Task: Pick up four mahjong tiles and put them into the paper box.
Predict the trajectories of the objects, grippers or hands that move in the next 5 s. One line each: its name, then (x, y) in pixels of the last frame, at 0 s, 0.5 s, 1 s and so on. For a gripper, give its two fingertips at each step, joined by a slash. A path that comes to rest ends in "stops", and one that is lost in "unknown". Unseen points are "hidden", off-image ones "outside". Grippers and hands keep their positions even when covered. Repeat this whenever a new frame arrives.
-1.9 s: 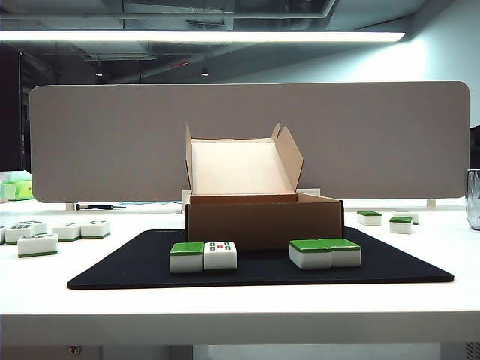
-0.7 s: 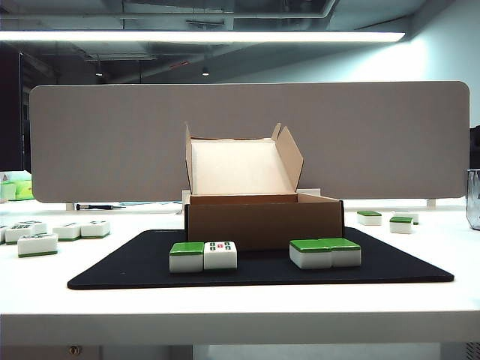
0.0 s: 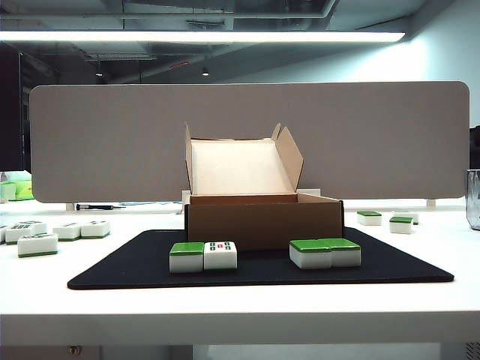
robot's left gripper: outside outside outside (56, 53)/(64, 48) (157, 145)/(166, 141) (200, 165)/(209, 160) (195, 189)/(234, 173) (172, 210)/(226, 197) (171, 234)/(227, 223) (176, 260)/(234, 252) (178, 259)/(232, 257)

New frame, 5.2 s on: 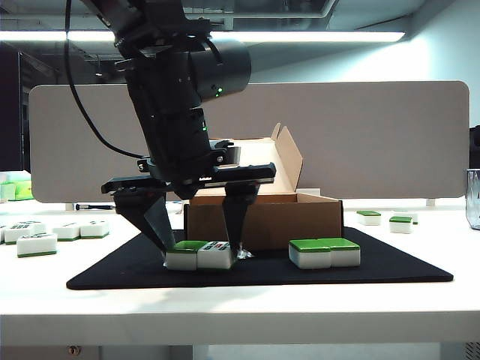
green-backed mahjong tile: (185, 256) (185, 253) (203, 181) (214, 154) (223, 189) (218, 202) hidden hidden hidden hidden hidden
white patterned mahjong tile: (216, 256) (219, 253) (234, 180) (241, 153) (245, 189) (241, 203) hidden hidden hidden hidden hidden
robot's left gripper: (178, 258)/(230, 258) (183, 255)/(230, 252) (207, 183)/(250, 171) (201, 160)/(237, 156) (220, 196)/(253, 193) (213, 206)/(248, 202) (210, 206)/(253, 202) (235, 184)/(276, 175) (289, 154)/(339, 139) (277, 187)/(335, 171) (287, 249)/(351, 238)

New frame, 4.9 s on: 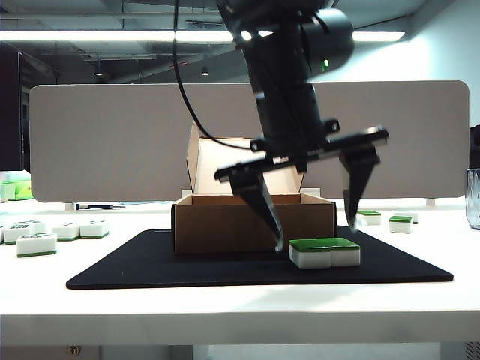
green-backed mahjong tile: (310, 254) (309, 254) (309, 254) (310, 249) (306, 225) (255, 177) (218, 183) hidden hidden hidden hidden
green-backed mahjong tile: (342, 252) (342, 252) (341, 252) (342, 247) (340, 224) (283, 175) (245, 182) hidden hidden hidden hidden
robot's left gripper: (286, 238)/(348, 226) (293, 242)/(355, 231) (294, 247)/(356, 243) (297, 255)/(351, 256) (309, 224)/(360, 222) (258, 168)/(298, 167) (216, 199)/(252, 200) (216, 232)/(251, 236) (220, 235)/(261, 237) (218, 234)/(265, 236) (223, 144)/(256, 142)

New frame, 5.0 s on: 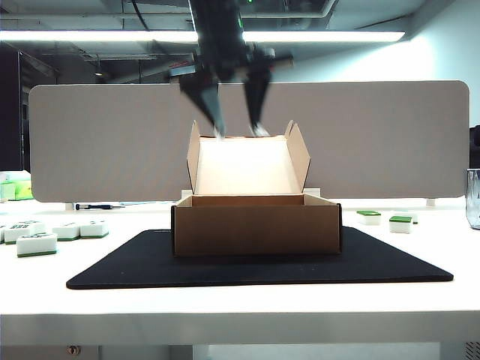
robot's left gripper: (223, 139)/(251, 137) (193, 40)/(193, 40) outside outside outside outside outside outside outside outside outside

